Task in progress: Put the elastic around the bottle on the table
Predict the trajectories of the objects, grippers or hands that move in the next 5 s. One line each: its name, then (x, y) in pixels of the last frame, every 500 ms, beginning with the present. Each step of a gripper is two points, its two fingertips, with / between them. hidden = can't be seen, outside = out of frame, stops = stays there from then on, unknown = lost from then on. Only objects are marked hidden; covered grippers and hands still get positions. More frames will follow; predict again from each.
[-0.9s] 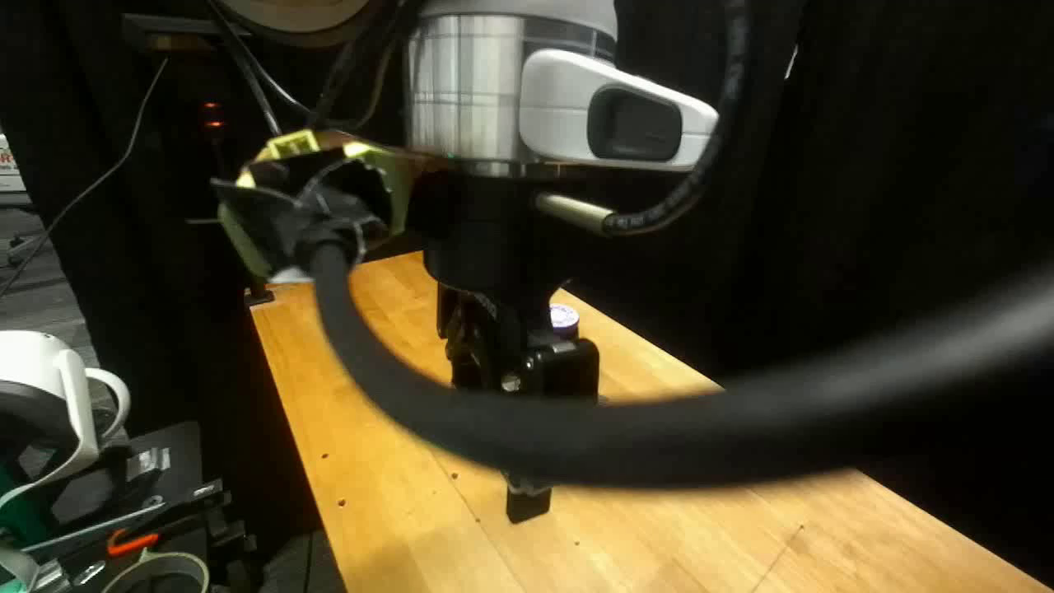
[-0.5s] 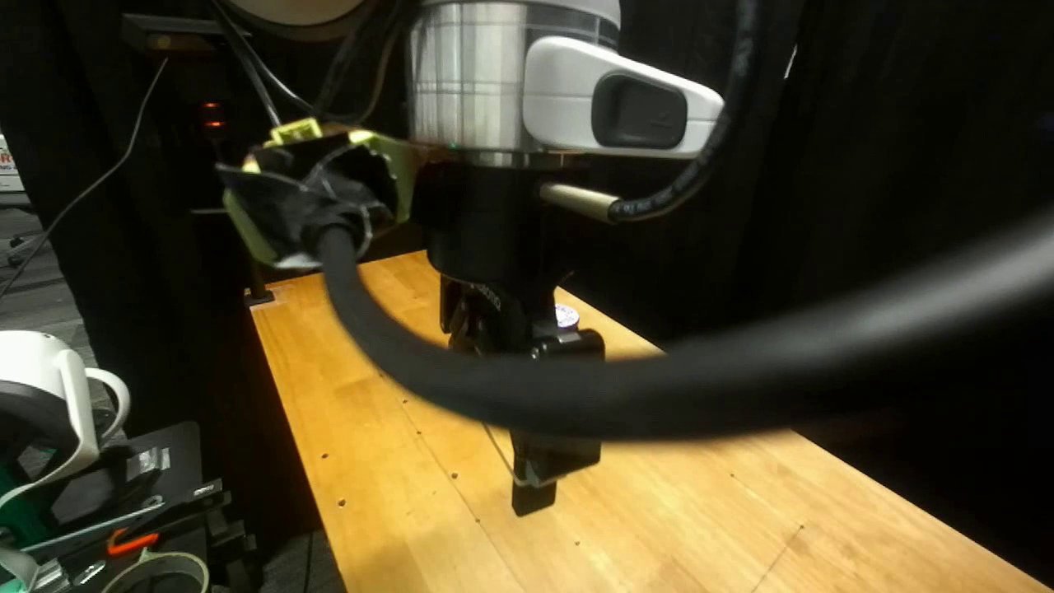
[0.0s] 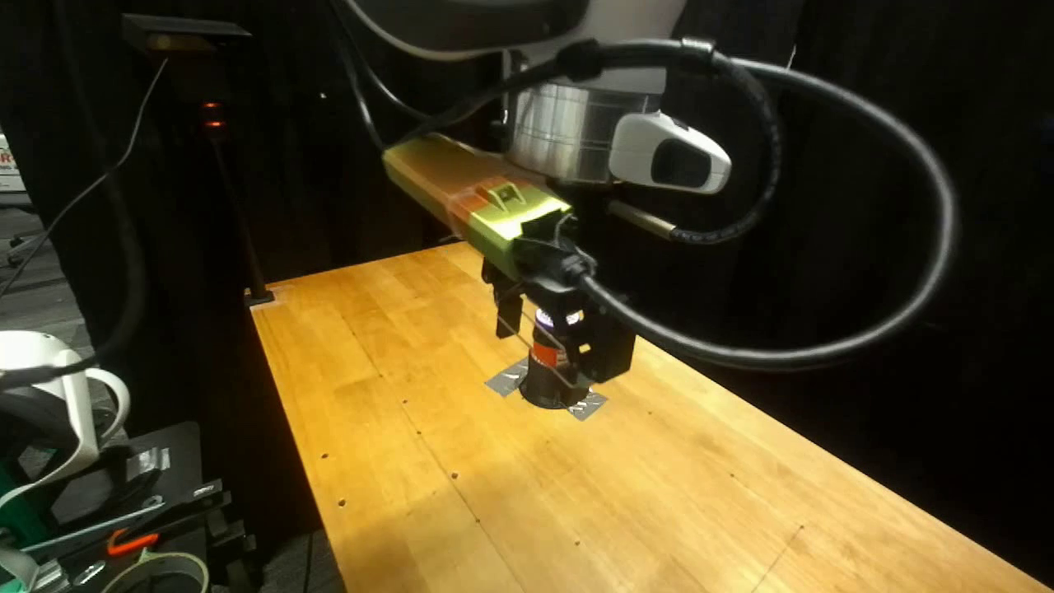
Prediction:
tan rubber band: (538, 357) (575, 327) (585, 312) (573, 308) (557, 320) (547, 335) (553, 341) (555, 343) (553, 344) (546, 346) (541, 349)
gripper: (571, 403)/(508, 341) (599, 359)/(549, 316) (606, 343)/(566, 304) (587, 334)/(554, 298) (578, 347)/(543, 315) (561, 364)/(519, 331) (580, 370)/(529, 342) (584, 365)/(532, 347) (571, 374)/(547, 366) (538, 383)/(530, 381) (518, 365)/(510, 364)

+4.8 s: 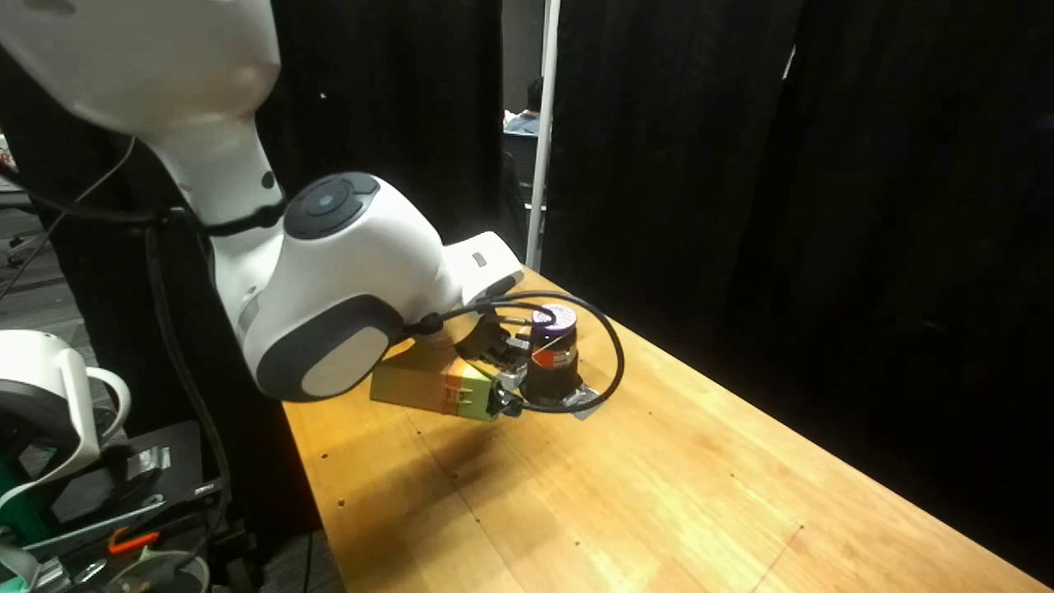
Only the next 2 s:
gripper: (512, 363)/(503, 362) (525, 367)/(517, 366) (546, 325)/(538, 325) (574, 352)/(550, 348) (593, 317)/(538, 312)

